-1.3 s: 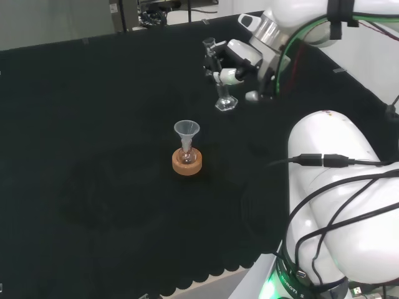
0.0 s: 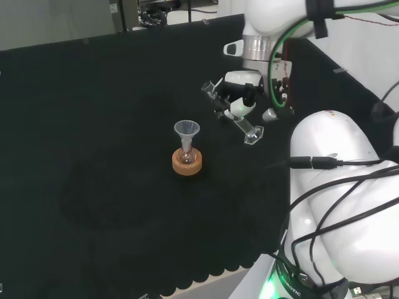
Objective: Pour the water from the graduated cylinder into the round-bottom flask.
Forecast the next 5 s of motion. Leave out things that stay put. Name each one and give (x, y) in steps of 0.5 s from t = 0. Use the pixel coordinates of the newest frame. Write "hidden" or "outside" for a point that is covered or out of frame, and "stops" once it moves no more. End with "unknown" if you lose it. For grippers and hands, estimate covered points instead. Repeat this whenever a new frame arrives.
clear graduated cylinder: (231, 112) (237, 118) (234, 122) (235, 125) (236, 126) (236, 125) (237, 124) (236, 124) (233, 124) (231, 123) (233, 120)
robot's hand: (218, 115) (225, 125) (222, 129) (223, 134) (226, 136) (226, 136) (229, 135) (228, 134) (225, 134) (224, 134) (227, 131)

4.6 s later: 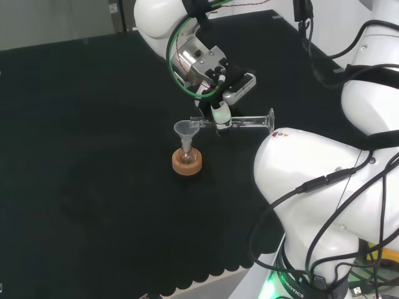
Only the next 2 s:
clear graduated cylinder: (231, 122) (234, 119) (234, 118) (234, 115) (231, 114)

